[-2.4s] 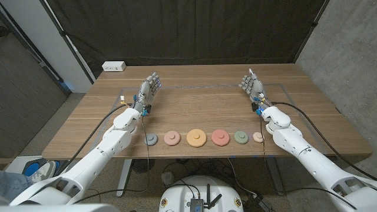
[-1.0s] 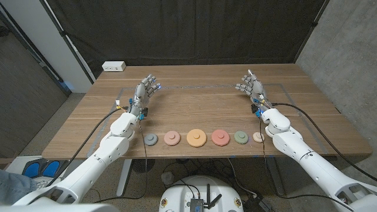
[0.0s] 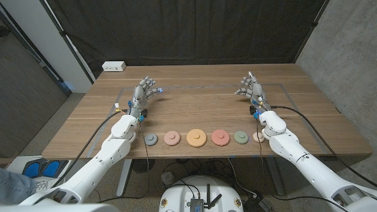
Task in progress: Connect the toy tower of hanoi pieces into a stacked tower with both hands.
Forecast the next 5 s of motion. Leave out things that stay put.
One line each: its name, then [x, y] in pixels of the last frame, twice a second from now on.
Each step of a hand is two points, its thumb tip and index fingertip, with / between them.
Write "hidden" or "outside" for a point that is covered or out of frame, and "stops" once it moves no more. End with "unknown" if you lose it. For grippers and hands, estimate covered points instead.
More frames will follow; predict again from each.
left robot hand: [162, 90]/[148, 76] [161, 92]/[147, 77] [160, 94]/[148, 77] [159, 96]/[149, 78] [159, 97]/[149, 79] [158, 98]/[149, 80] [158, 98]/[148, 81] [159, 90]/[146, 80] [160, 89]/[148, 78] [163, 89]/[151, 77] [165, 90]/[154, 76]
right robot hand: [235, 93]/[249, 72] [237, 95]/[248, 73] [238, 96]/[246, 74] [239, 98]/[246, 76] [240, 98]/[246, 77] [241, 99]/[247, 78] [241, 97]/[247, 79] [237, 87]/[246, 77] [234, 86]/[243, 75] [233, 86]/[241, 72] [233, 88]/[239, 73]

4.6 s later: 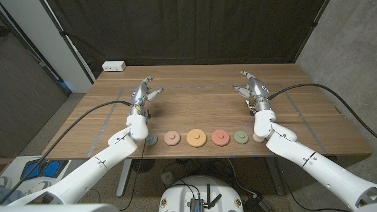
left robot hand: [163, 89]/[152, 77] [165, 90]/[155, 76] [166, 93]/[158, 79] [165, 96]/[158, 82] [165, 98]/[159, 86] [164, 101]/[158, 88] [162, 102]/[158, 90] [161, 103]/[157, 91] stops
right robot hand: [233, 86]/[241, 72] [233, 88]/[239, 73] [232, 92]/[237, 78] [232, 95]/[237, 81] [231, 97]/[237, 84] [231, 98]/[237, 85] [231, 100]/[237, 86] [233, 102]/[238, 89] [234, 105]/[239, 92] [234, 108]/[239, 94] [233, 112]/[238, 97]

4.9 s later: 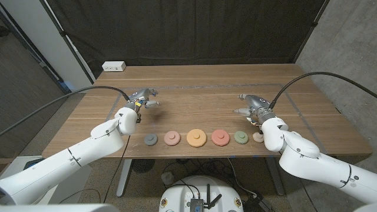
right robot hand: [233, 111]/[239, 97] [232, 115]/[237, 100] [234, 119]/[236, 102] [234, 124]/[236, 106] [235, 129]/[237, 110] [235, 134]/[237, 115] [235, 138]/[237, 119] [232, 139]/[233, 119] [227, 140]/[228, 120] [222, 141]/[224, 121] [219, 142]/[220, 121]

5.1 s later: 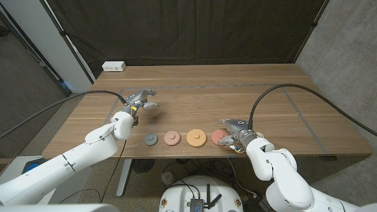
robot's right hand: [220, 133] [219, 132] [219, 133] [219, 135] [222, 137] [222, 138] [224, 139] [225, 140] [225, 139] [224, 137] [223, 135]

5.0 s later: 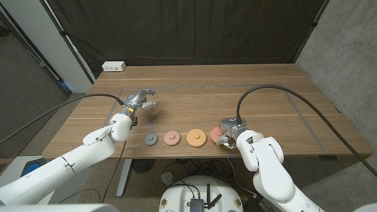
red disc: [219, 135] [213, 134] [205, 133] [199, 132] [198, 133] stops
right robot hand: [217, 144]/[219, 125] [211, 143]/[213, 124] [204, 143]/[205, 124] [198, 142]/[199, 123] [197, 142]/[198, 124] stops

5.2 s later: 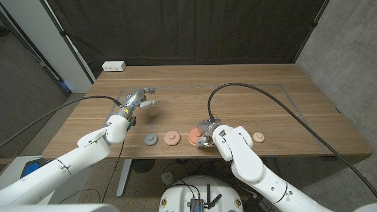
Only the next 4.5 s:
right robot hand: [197, 145]/[199, 126] [199, 144]/[199, 125] [200, 143]/[201, 124] [203, 139]/[203, 120] [211, 134]/[212, 117] [219, 132]/[219, 115] [223, 132]/[224, 115] [230, 135]/[232, 117] stops

